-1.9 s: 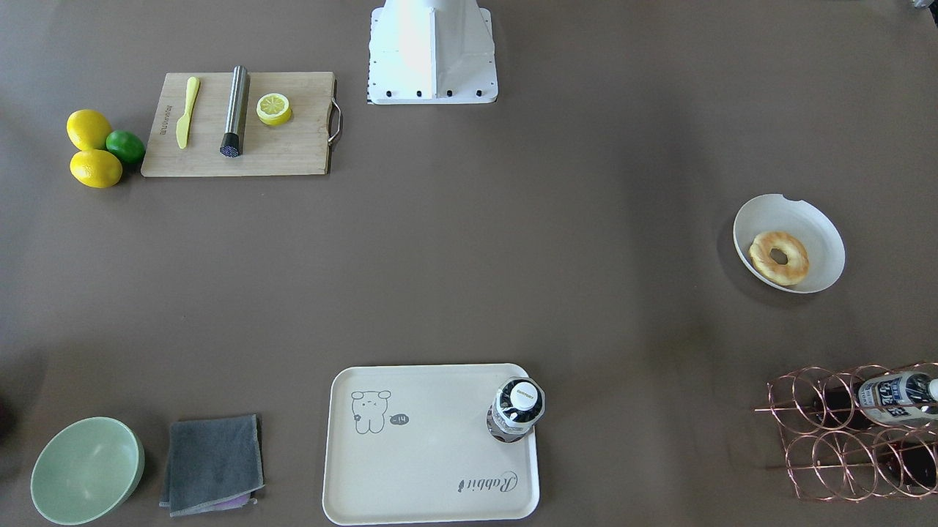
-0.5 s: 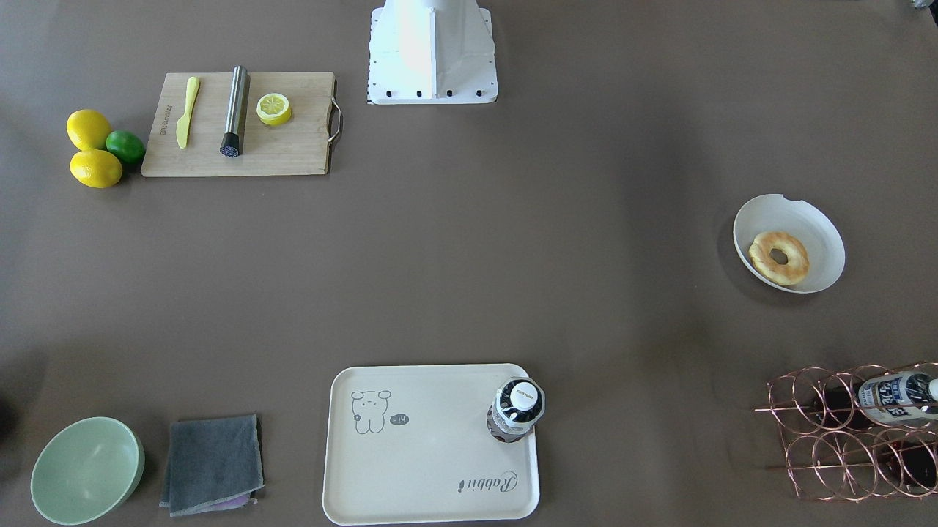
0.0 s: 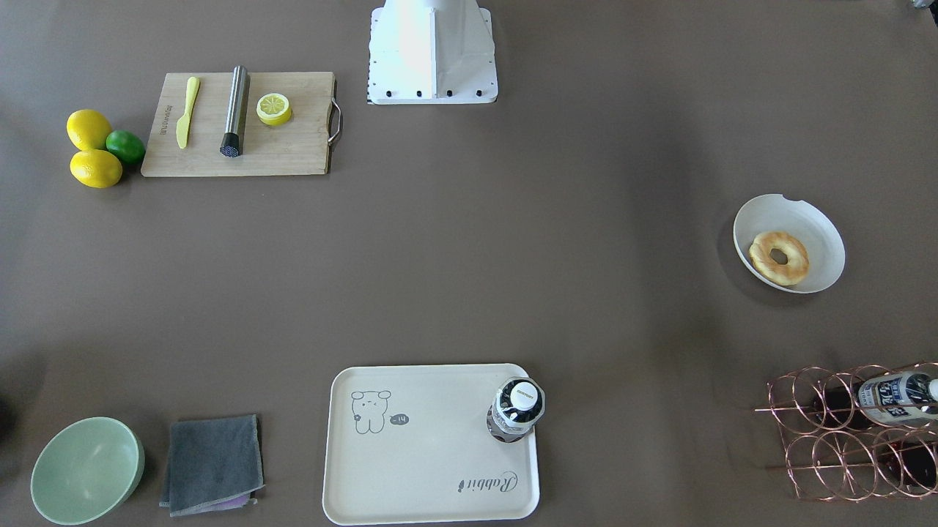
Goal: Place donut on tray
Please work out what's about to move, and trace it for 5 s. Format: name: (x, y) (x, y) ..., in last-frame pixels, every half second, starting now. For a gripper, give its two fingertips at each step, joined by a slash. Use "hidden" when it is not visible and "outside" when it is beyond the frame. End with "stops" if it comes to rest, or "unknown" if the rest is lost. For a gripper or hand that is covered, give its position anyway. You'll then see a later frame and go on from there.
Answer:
white plate: (788, 243) (788, 243) (788, 243) (788, 243) (788, 243) (783, 240) (763, 235) (729, 230) (670, 222) (547, 204) (423, 186)
golden ring donut: (778, 258) (778, 258) (778, 258) (778, 258) (778, 258) (772, 254) (752, 249) (719, 246) (662, 240) (540, 222) (418, 205)
robot's left gripper: outside outside (919, 243)/(876, 232) (867, 254)/(830, 245) (848, 252)/(829, 247) (836, 250)/(826, 247) (819, 243)/(817, 242) (794, 238)/(793, 237) (737, 221)/(735, 221) (601, 208)/(599, 208) (471, 171)/(469, 171)
robot's right gripper: outside outside outside outside outside outside outside outside outside outside (69, 201)/(15, 207)

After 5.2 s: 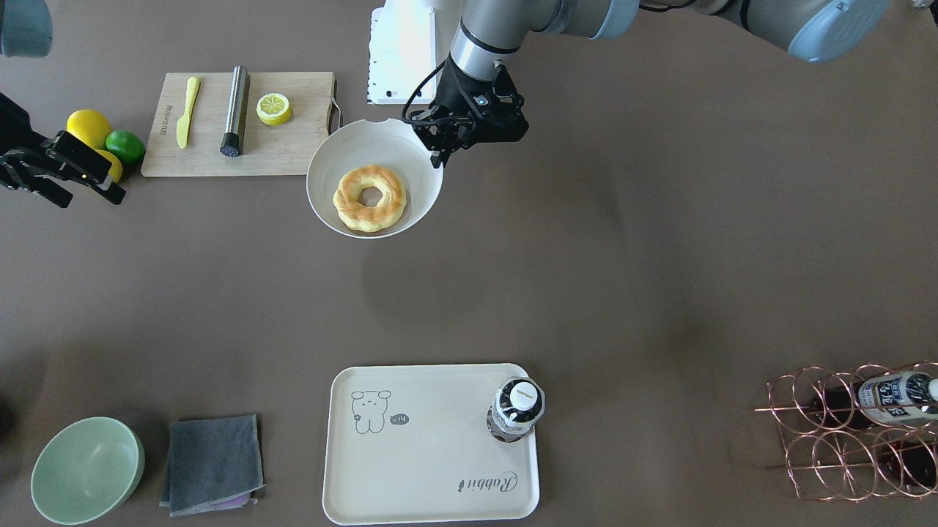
white plate: (374, 179) (337, 168) (324, 163) (323, 162) (321, 161) (320, 162) (314, 173) (320, 217) (351, 313) (382, 410) (400, 442)
golden ring donut: (369, 198) (333, 187) (320, 183) (318, 182) (316, 182) (314, 181) (308, 193) (311, 235) (338, 328) (365, 421) (383, 449)
robot's left gripper: (439, 164)/(437, 164) (396, 153)/(395, 153) (388, 148)/(386, 148) (388, 150)/(386, 149) (387, 149)/(386, 149) (388, 147)/(385, 147) (424, 138)/(381, 130) (532, 134)/(477, 118) (607, 146)/(552, 129) (701, 162)/(646, 142) (717, 164)/(662, 144)
robot's right gripper: (120, 199)/(69, 203) (213, 192)/(172, 193) (249, 176)/(218, 179) (268, 167)/(241, 170) (265, 167)/(254, 168) (260, 164)/(258, 164) (257, 165)/(255, 165) (246, 197)/(244, 197) (276, 307)/(275, 306) (334, 376)/(333, 375) (369, 389)/(368, 386)

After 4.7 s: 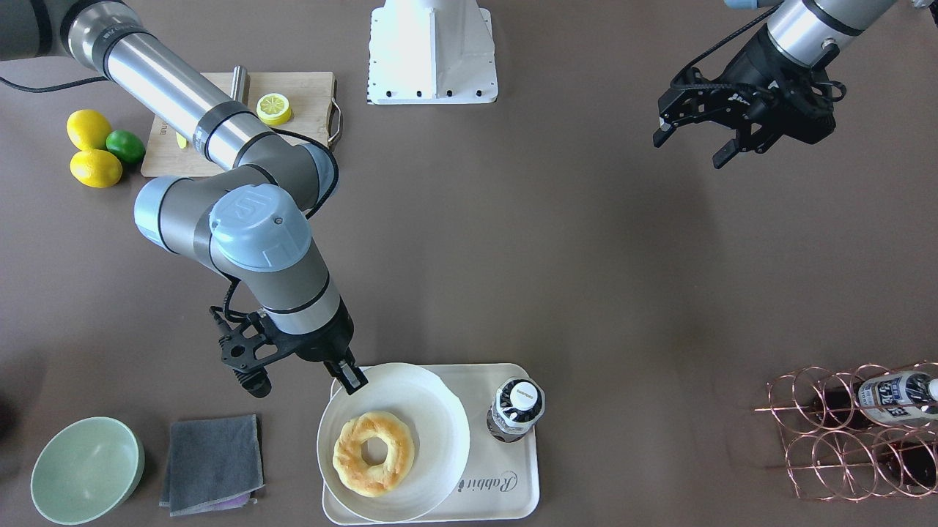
golden ring donut: (374, 452) (387, 448) (396, 445) stops
robot's left gripper: (712, 163)/(657, 143) (717, 164)/(662, 144) (721, 164)/(666, 144) (807, 182)/(749, 161) outside/(900, 201) outside outside outside stops
robot's right gripper: (350, 386)/(349, 384) (376, 386)/(373, 383) (380, 382)/(357, 363) (288, 372)/(243, 345) (93, 315)/(27, 300) outside outside outside outside stops

